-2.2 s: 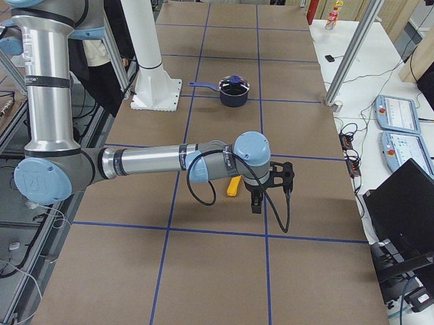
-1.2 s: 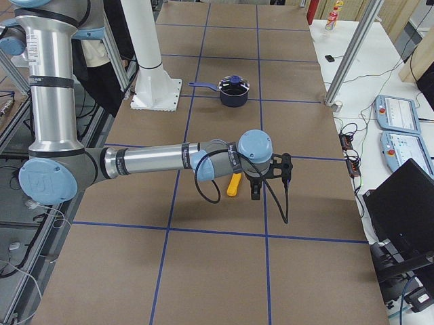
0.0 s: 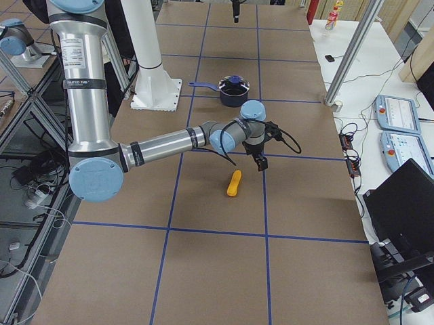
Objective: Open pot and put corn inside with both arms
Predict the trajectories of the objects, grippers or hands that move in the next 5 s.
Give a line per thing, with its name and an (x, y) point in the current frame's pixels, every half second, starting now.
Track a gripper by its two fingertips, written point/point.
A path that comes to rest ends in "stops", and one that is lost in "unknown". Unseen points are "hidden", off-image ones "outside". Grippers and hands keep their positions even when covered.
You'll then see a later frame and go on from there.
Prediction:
yellow corn cob: (234, 183) (234, 183) (234, 184) (234, 184) (233, 184) (233, 184) (232, 184) (232, 183) (232, 182) (236, 177) (241, 172)
robot's left gripper: (234, 20)/(235, 25) (227, 33)/(229, 41) (230, 49)/(233, 57) (233, 59)/(237, 67) (235, 61)/(239, 70) (236, 63)/(240, 72) (237, 65)/(241, 74) (237, 66)/(242, 75) (238, 66)/(242, 75) (238, 67)/(242, 76) (238, 70)/(242, 79)
robot's right gripper: (249, 155)/(260, 170) (240, 163)/(251, 175) (237, 172)/(249, 184) (234, 174)/(246, 186) (229, 174)/(241, 186) (226, 177)/(238, 188) (227, 179)/(237, 188) (228, 179)/(236, 187) (230, 179)/(236, 184) (232, 178)/(237, 183) (241, 167)/(246, 173)

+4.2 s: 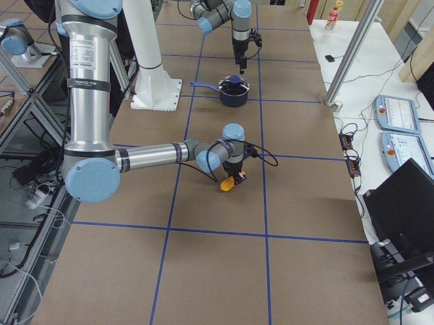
yellow corn cob: (233, 181) (238, 175) (243, 169) (248, 164) (248, 164) (251, 158) (255, 140) (259, 122) (254, 105) (246, 89) (236, 85)
glass lid with blue knob: (234, 84) (234, 84) (234, 84) (234, 84) (234, 84) (235, 80) (238, 69) (242, 58) (241, 50) (239, 45) (239, 45)
robot's left gripper: (238, 66)/(242, 75) (238, 68)/(243, 77) (236, 72)/(240, 81) (231, 76)/(234, 86) (231, 77)/(234, 87) (232, 80)/(234, 86) (237, 70)/(238, 76) (241, 52)/(241, 58) (242, 41)/(240, 46) (242, 38)/(239, 43) (241, 37)/(238, 42)
robot's right gripper: (231, 179)/(236, 184) (236, 175)/(240, 180) (243, 164)/(247, 170) (246, 162)/(250, 168) (247, 162)/(251, 168) (247, 162)/(252, 168) (256, 146)/(260, 152) (261, 122)/(264, 128) (254, 101)/(257, 107) (246, 88)/(247, 94) (235, 84)/(236, 89)

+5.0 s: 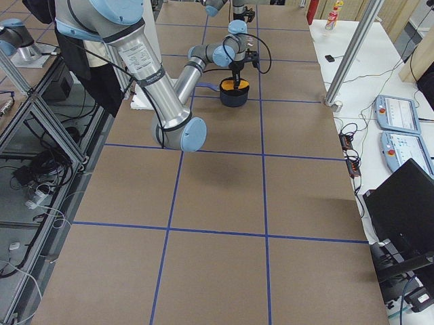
robot's left gripper: (241, 37)/(238, 42) (239, 38)/(236, 42) (239, 38)/(236, 43) (241, 32)/(238, 38) (243, 26)/(239, 31) (243, 25)/(240, 29) (245, 16)/(242, 20) (249, 4)/(245, 8) outside outside outside
robot's right gripper: (235, 84)/(236, 89) (233, 81)/(233, 86) (233, 80)/(234, 85) (233, 80)/(234, 84) (235, 82)/(235, 86) (234, 80)/(236, 89) (250, 86)/(254, 98) (268, 112)/(273, 127) (273, 155)/(280, 175) (266, 181)/(270, 204) (261, 191)/(264, 215)

